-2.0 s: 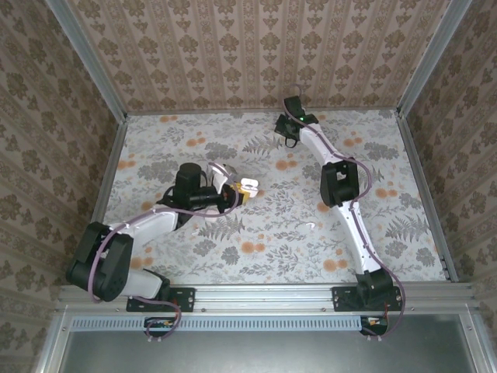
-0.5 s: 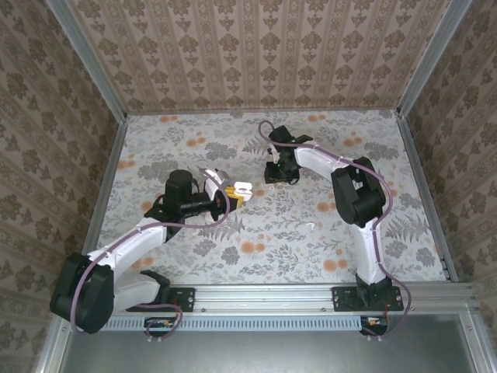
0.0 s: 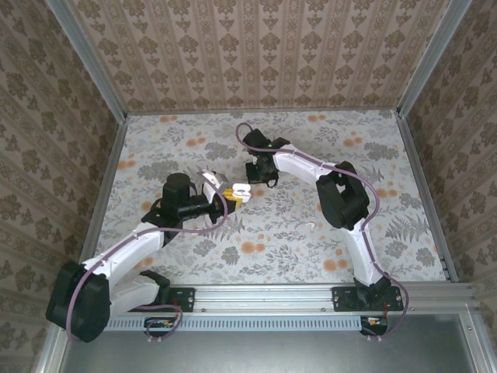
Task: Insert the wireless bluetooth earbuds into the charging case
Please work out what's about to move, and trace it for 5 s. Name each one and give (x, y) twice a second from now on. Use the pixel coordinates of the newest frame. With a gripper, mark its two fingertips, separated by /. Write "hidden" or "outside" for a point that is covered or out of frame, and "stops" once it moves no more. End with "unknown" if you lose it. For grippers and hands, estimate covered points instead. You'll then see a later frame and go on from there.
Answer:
white charging case: (241, 192) (243, 193) (245, 195) (245, 195) (245, 196) (245, 197) (245, 197) (249, 196) (252, 192) (252, 190) hidden
robot's left gripper: (238, 196)/(240, 199) (239, 197)/(241, 200) (241, 199)/(243, 203) (242, 200)/(244, 203) (242, 200)/(244, 203) (242, 200)/(244, 204) (242, 201)/(244, 204) (245, 199)/(247, 203) (249, 197)/(251, 201) (252, 194)/(253, 197) (253, 192)/(254, 195)
robot's right gripper: (256, 180)/(257, 180) (266, 190)/(266, 190) (285, 190)/(286, 190) (275, 187)/(280, 187) (273, 186)/(282, 188) (272, 185)/(279, 186) (274, 184)/(276, 185) (280, 177)/(281, 177) (274, 174)/(275, 173) (261, 180)/(261, 179) (254, 181)/(255, 181)

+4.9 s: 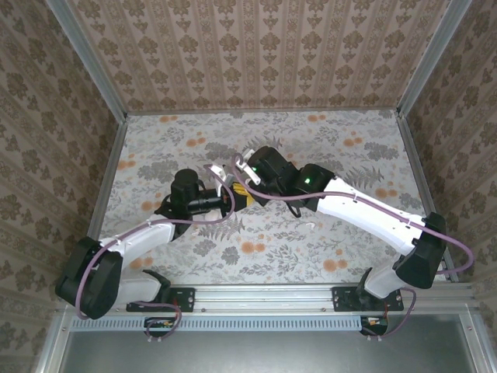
white earbud: hidden hidden hidden hidden (313, 218) hidden hidden hidden hidden hidden (338, 216)
robot's right gripper: (255, 181)/(255, 181) (254, 182)/(254, 181) (255, 180)/(256, 179) (255, 179)/(256, 178) (266, 175)/(270, 173) (300, 202)/(312, 203) (306, 219)/(315, 220) (303, 210)/(312, 211) (312, 216)/(321, 218) (308, 205)/(317, 207) (308, 208)/(315, 209)

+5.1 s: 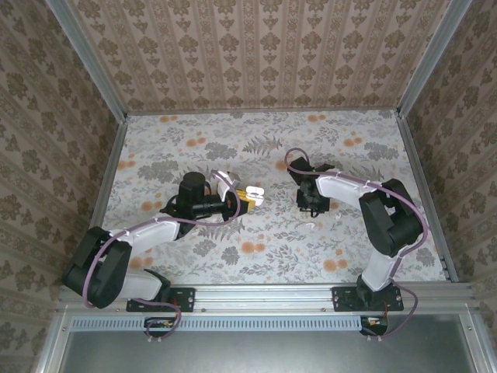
white earbud: (338, 216) (341, 216) hidden hidden (334, 205) (334, 205) stops
robot's right gripper: (308, 208)/(316, 209) (323, 203)/(331, 204) (340, 213)/(350, 218) (324, 208)/(334, 211) (325, 189)/(334, 192) (326, 200)/(336, 204) (325, 203)/(334, 208) (328, 196)/(339, 201) (325, 200)/(336, 202) (327, 204)/(337, 205) (328, 203)/(333, 204)

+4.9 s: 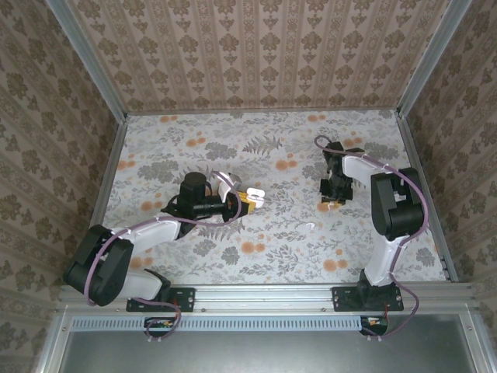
white charging case: (256, 197) (256, 196) (260, 189) (262, 179) (262, 179) (262, 179) (262, 179) (262, 179) (262, 179) (262, 179) (261, 175)
white earbud: (330, 205) (328, 203) hidden hidden hidden hidden hidden hidden hidden hidden (257, 175)
robot's left gripper: (252, 201)/(254, 204) (252, 201)/(254, 204) (257, 193)/(259, 196) (260, 183)/(263, 186) stops
robot's right gripper: (327, 203)/(334, 204) (327, 199)/(332, 199) (308, 180)/(313, 181) (284, 171)/(289, 172) (266, 168)/(271, 168) (264, 173)/(268, 174) (261, 172)/(265, 172) (259, 173)/(263, 174) (260, 175)/(264, 176) (258, 176)/(266, 177) (260, 176)/(272, 178)

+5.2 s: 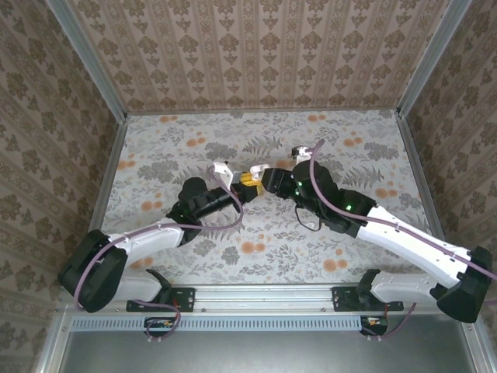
white charging case: (260, 173) (252, 173) (251, 179) (250, 182) stops
white earbud: (257, 175) (249, 176) (247, 181) (246, 184) stops
white earbud: (311, 225) hidden hidden hidden (322, 220) (322, 220) (321, 221) (314, 221) (308, 221) (304, 222) (297, 224)
robot's left gripper: (259, 178)/(261, 181) (248, 180)/(250, 183) (247, 185)/(250, 188) (247, 186)/(250, 189) stops
robot's right gripper: (266, 173)/(279, 175) (312, 196)/(324, 200) (309, 226)/(311, 227) (310, 228)/(311, 229) (325, 213)/(326, 213) (324, 216)/(334, 219) (316, 217)/(325, 220) (292, 219)/(301, 224) (292, 197)/(303, 198) (296, 217)/(305, 214) (299, 218)/(308, 215)

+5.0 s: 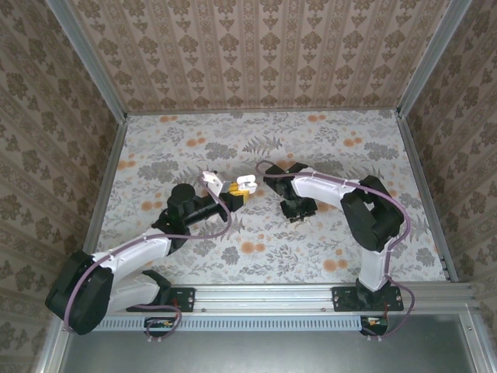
white earbud: (297, 224) hidden hidden hidden hidden (253, 171) (253, 171) (253, 172) (255, 175) (254, 177) (253, 181)
robot's right gripper: (299, 218)/(308, 215) (302, 219)/(309, 217) (305, 217)/(308, 216) (298, 199)/(300, 199) (277, 173)/(278, 173) (256, 168)/(258, 168) (258, 169)/(259, 169) (257, 171)/(258, 171) (258, 174)/(259, 173) (257, 176)/(258, 175) (257, 179)/(258, 177)

